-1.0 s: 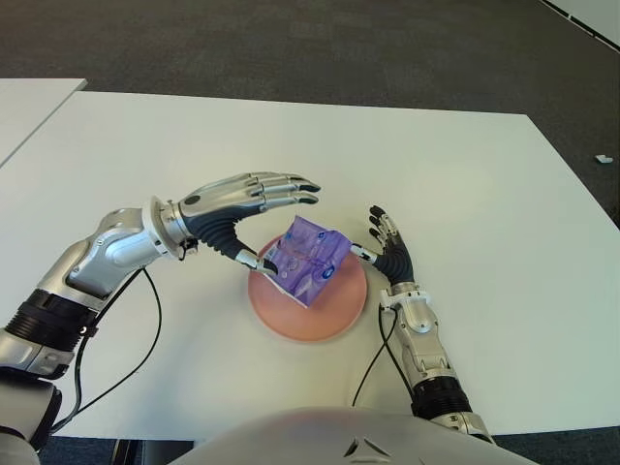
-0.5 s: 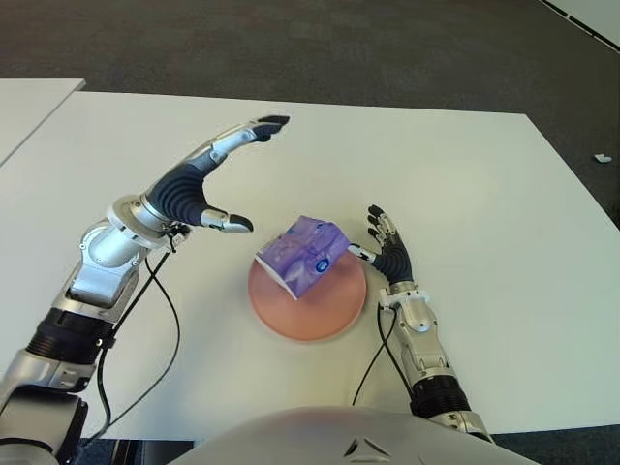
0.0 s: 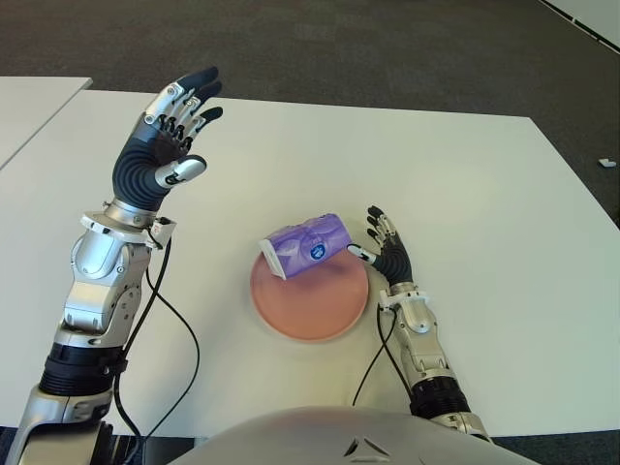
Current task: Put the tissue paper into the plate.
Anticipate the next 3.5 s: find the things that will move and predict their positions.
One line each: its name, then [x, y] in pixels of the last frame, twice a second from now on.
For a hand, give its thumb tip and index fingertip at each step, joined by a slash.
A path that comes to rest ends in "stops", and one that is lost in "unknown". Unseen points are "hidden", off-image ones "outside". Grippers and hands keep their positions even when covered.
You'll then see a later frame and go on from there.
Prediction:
purple tissue pack: [305, 246] [304, 246] [303, 245] [304, 248] [310, 263] [316, 278] [316, 283] [315, 283]
left robot hand: [205, 164]/[217, 71] [218, 180]/[228, 101] [232, 196]/[239, 131] [243, 210]/[247, 158] [246, 216]/[239, 172] [249, 222]/[232, 186] [247, 224]/[223, 191] [243, 223]/[218, 191]
right robot hand: [347, 247]/[371, 206] [345, 247]/[368, 206] [343, 247]/[365, 206] [345, 245]/[366, 206] [362, 237]/[382, 204] [378, 229]/[397, 201] [385, 225]/[404, 201] [386, 225]/[404, 200]

